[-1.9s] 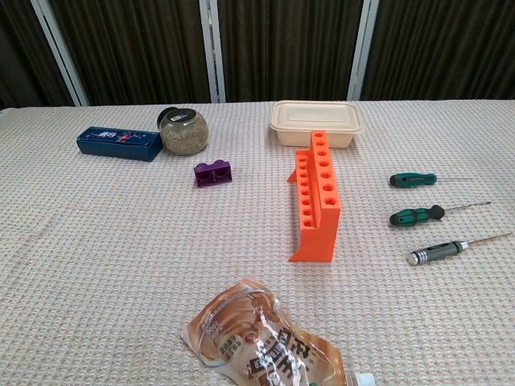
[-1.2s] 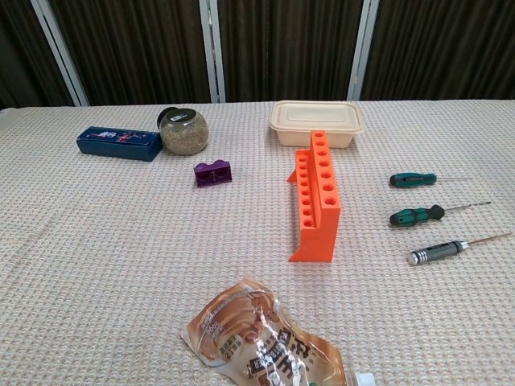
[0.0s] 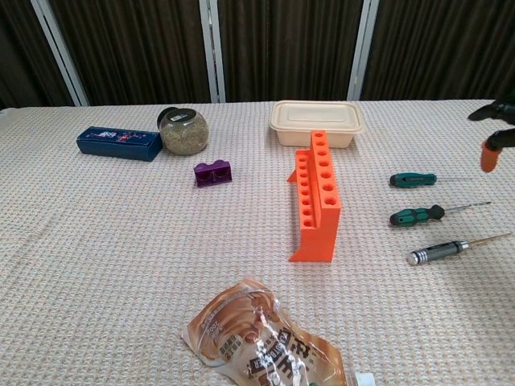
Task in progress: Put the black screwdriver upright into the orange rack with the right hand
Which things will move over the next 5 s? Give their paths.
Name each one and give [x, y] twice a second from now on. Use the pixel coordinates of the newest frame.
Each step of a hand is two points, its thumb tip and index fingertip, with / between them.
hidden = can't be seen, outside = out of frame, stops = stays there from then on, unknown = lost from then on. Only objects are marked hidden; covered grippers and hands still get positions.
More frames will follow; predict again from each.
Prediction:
black screwdriver: [447, 250] [447, 250] [447, 250] [447, 250] [447, 250] [445, 244] [443, 210] [422, 166] [405, 109] [377, 92] [358, 100]
right robot hand: [513, 201]/[487, 171] [459, 236]/[427, 207] [441, 254]/[416, 233] [436, 260]/[415, 244] [430, 264]/[413, 250] [431, 260]/[417, 246] [436, 220]/[425, 205] [426, 156]/[421, 135] [418, 83]/[415, 63] [391, 62]/[387, 44] [368, 71]/[365, 55]

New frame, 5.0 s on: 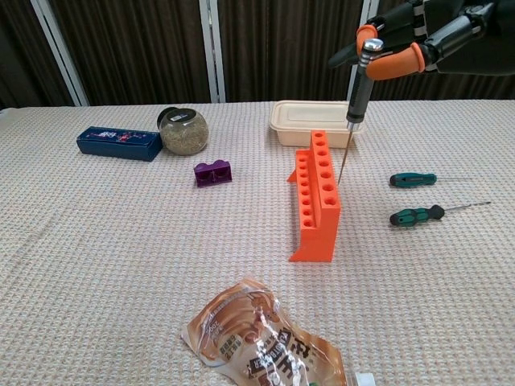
black screwdriver: [358, 100] [350, 106] [345, 104] [341, 115] [339, 103] [321, 105] [324, 102] [329, 103] [330, 122] [338, 159] [336, 165]
right robot hand: [368, 71]/[365, 55] [356, 77]/[353, 61] [348, 74]/[347, 58] [341, 88]/[341, 72] [338, 75]/[338, 58] [323, 76]/[322, 59] [326, 71]/[325, 55] [331, 72]/[330, 56] [331, 94]/[330, 78] [343, 132]/[344, 117] [339, 139]/[340, 123]

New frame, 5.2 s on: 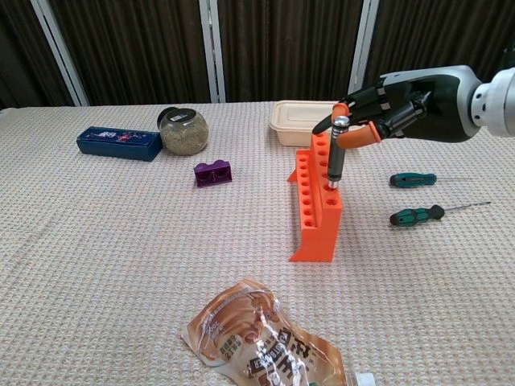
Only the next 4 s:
black screwdriver: [336, 166] [333, 171] [329, 171] [330, 171] [327, 168] [330, 168] [335, 172] [331, 172] [323, 170]
right robot hand: [337, 142]/[339, 125] [332, 146]/[333, 130] [328, 146]/[329, 130] [324, 146]/[327, 131] [325, 143]/[328, 127] [326, 145]/[329, 128] [326, 153]/[329, 136] [329, 148]/[324, 129] [336, 138]/[316, 115]

